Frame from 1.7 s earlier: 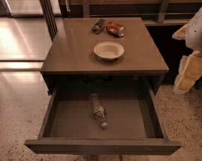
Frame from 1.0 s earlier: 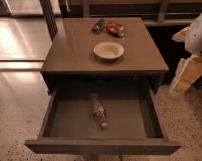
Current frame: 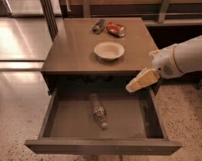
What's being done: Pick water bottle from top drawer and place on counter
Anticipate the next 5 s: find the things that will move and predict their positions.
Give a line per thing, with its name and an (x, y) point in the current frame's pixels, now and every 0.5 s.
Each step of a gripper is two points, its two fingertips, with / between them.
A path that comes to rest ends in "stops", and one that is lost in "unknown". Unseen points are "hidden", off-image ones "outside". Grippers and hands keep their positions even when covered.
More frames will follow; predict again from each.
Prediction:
clear plastic water bottle: (98, 110) (98, 110) (98, 110) (98, 110) (98, 110) (98, 110) (99, 110) (99, 109) (99, 108) (98, 108) (98, 105)
robot gripper with yellow fingers: (129, 89)/(150, 54) (118, 94)/(139, 63) (108, 100)/(128, 72) (100, 105)/(120, 81) (95, 109)/(116, 86) (90, 113)/(111, 92) (88, 117)/(110, 97) (88, 121)/(111, 102) (86, 123)/(111, 103) (91, 119)/(109, 105) (97, 113)/(106, 107)

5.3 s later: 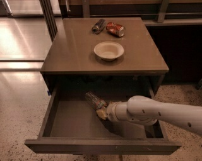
clear plastic water bottle: (98, 103) (98, 104) (98, 106) (114, 104) (129, 103) (131, 100) (135, 90) (148, 70) (160, 53) (160, 41) (151, 37)
robot gripper with yellow fingers: (98, 112)/(105, 107) (98, 113)/(105, 107) (98, 115)/(106, 108) (113, 115)/(123, 108) (130, 117)/(140, 108) (132, 113)/(142, 105) (136, 103)/(148, 94) (148, 84)/(162, 75) (158, 69)/(174, 61) (157, 55)/(172, 48) (149, 49)/(162, 43)

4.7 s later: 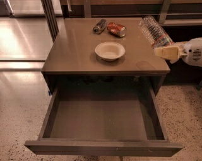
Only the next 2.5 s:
clear plastic water bottle: (158, 37) (148, 36) (140, 42) (135, 48) (135, 48) (133, 49)
robot gripper with yellow fingers: (155, 52)/(170, 45) (146, 48)/(158, 43) (138, 52)/(149, 47) (134, 58)/(144, 52) (134, 58)/(144, 52) (130, 59)/(148, 51)

